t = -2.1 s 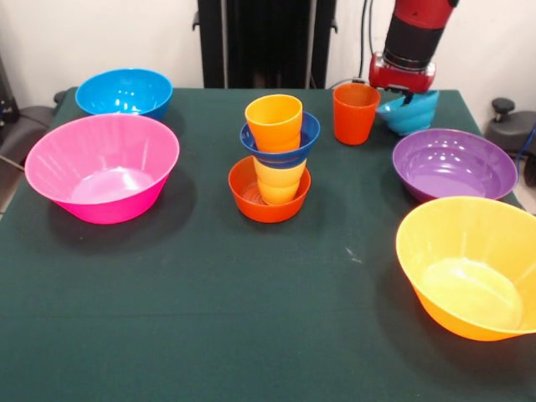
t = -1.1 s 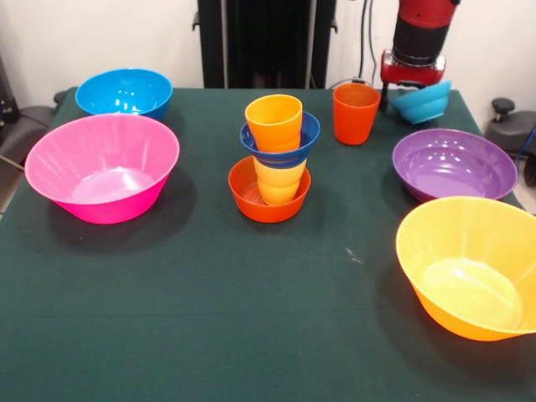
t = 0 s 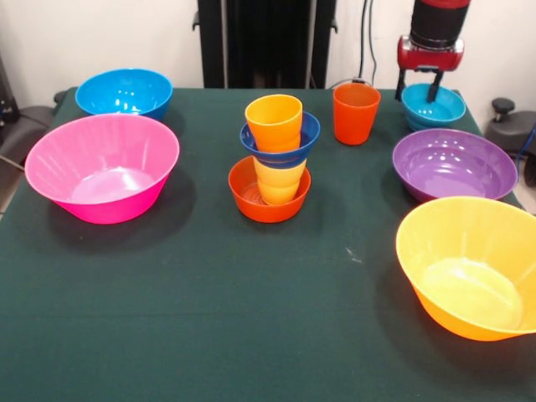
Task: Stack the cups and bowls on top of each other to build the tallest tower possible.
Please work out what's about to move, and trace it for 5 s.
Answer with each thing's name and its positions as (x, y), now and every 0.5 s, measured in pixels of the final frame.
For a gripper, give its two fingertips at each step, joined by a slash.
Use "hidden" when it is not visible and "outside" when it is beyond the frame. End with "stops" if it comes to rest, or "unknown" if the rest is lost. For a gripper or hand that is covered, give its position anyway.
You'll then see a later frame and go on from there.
small light blue bowl: (433, 106) (434, 105) (440, 101) (437, 99) (431, 75) (426, 43) (414, 33) (372, 40) (334, 60) (314, 81) (348, 69)
gripper: (429, 102)/(406, 101) (415, 101)/(406, 101) (411, 98)/(410, 98) (411, 93)/(411, 93) (410, 61)/(410, 61) (404, 24)/(404, 24) outside (341, 12)/(341, 12) (283, 35)/(283, 35) (283, 57)/(283, 57) (315, 47)/(315, 47)

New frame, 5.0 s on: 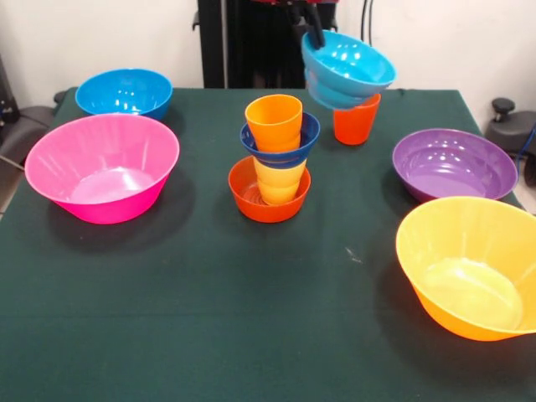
small light blue bowl: (348, 69) (379, 58) (384, 52) (392, 46) (397, 42) (379, 46) (334, 59) (302, 74) (286, 78) (271, 78) (265, 79)
gripper: (315, 47)/(315, 47) (341, 37)/(341, 37) (343, 33)/(343, 33) (353, 26)/(353, 26) (360, 22)/(360, 22) (339, 28)/(339, 28) (292, 42)/(292, 42) (266, 56)/(266, 56) (252, 58)/(252, 58) (235, 59)/(235, 59) (227, 61)/(227, 61)

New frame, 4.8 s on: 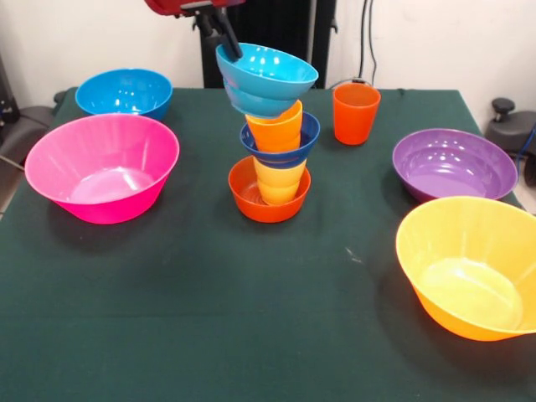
small light blue bowl: (265, 80) (263, 77) (270, 75) (267, 74) (265, 75) (269, 78) (275, 79) (281, 85) (287, 87) stops
gripper: (230, 60)/(230, 60) (227, 59)/(227, 59) (235, 57)/(235, 57) (237, 57)/(237, 57) (228, 60)/(228, 60) (235, 62)/(235, 62) (241, 64)/(241, 64) (246, 71)/(246, 71) (257, 73)/(257, 73) stops

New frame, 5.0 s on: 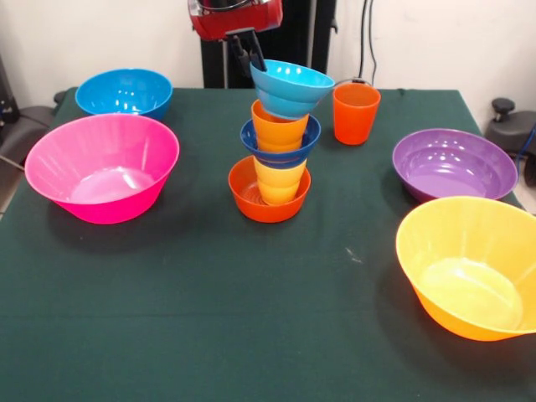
small light blue bowl: (291, 88) (291, 88) (290, 88) (285, 89) (269, 95) stops
gripper: (258, 74)/(258, 74) (257, 74)/(257, 74) (257, 75)/(257, 75) (252, 74)/(252, 74) (265, 69)/(236, 74) (265, 69)/(236, 74) (265, 67)/(235, 72) (249, 46)/(217, 49) (214, 3)/(179, 1) outside outside

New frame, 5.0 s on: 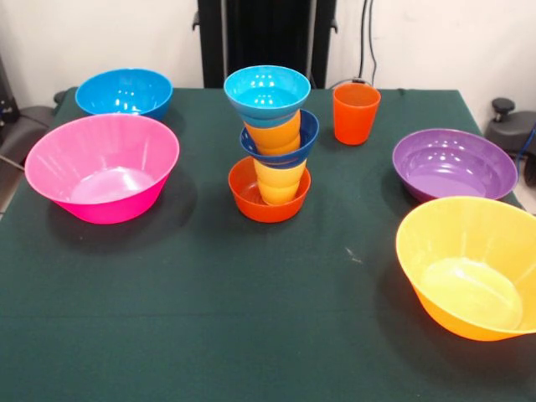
gripper: outside outside (206, 18)/(167, 17) (214, 35)/(176, 36) (210, 43)/(172, 44) (201, 50)/(165, 51) (193, 58)/(160, 58) (184, 67)/(151, 66) (194, 96)/(164, 97) (202, 104)/(174, 105) (174, 93)/(145, 92)

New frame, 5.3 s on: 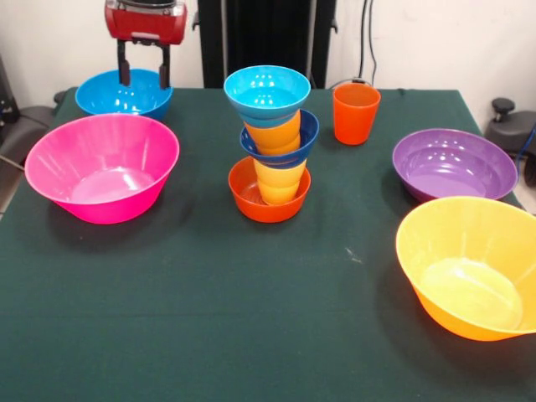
gripper: (165, 90)/(136, 87) (183, 98)/(156, 98) (193, 98)/(167, 98) (178, 88)/(153, 87) (159, 87)/(135, 84) (157, 90)/(133, 87) (153, 87)/(129, 84) (152, 82)/(128, 78) (162, 83)/(138, 80) (182, 87)/(157, 85) (196, 88)/(171, 87)

